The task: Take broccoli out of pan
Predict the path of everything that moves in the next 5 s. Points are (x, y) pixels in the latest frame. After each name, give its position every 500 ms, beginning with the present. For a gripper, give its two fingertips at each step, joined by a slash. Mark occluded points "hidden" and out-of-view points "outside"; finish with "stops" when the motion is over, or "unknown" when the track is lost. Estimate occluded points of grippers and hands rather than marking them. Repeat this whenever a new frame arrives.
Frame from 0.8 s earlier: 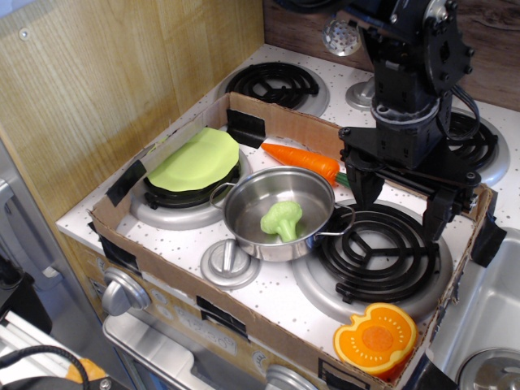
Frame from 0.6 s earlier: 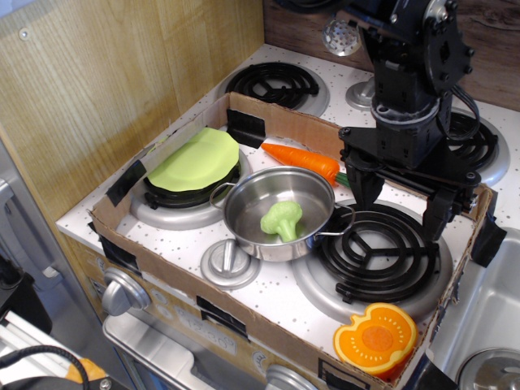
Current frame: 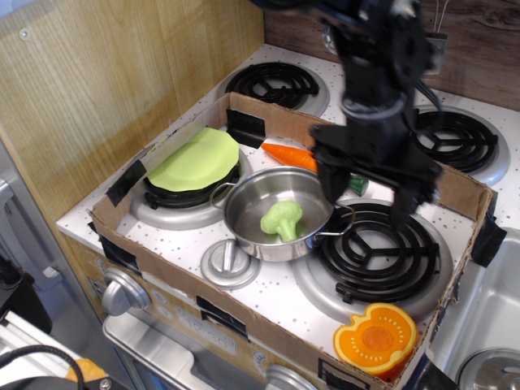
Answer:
green toy broccoli: (282, 220) (282, 220) (282, 220) (282, 220) (280, 221) (281, 225) (284, 209) (263, 134) (252, 105) (248, 125) (245, 132)
black robot gripper: (332, 203)/(397, 229) (279, 197)/(340, 220) (251, 201)/(307, 218) (240, 213)/(293, 229) (243, 226)/(293, 239) (253, 234)/(299, 245) (262, 218)/(305, 230) (242, 142)/(279, 154) (234, 111)/(267, 121) (239, 106)/(277, 117) (242, 95)/(286, 107)

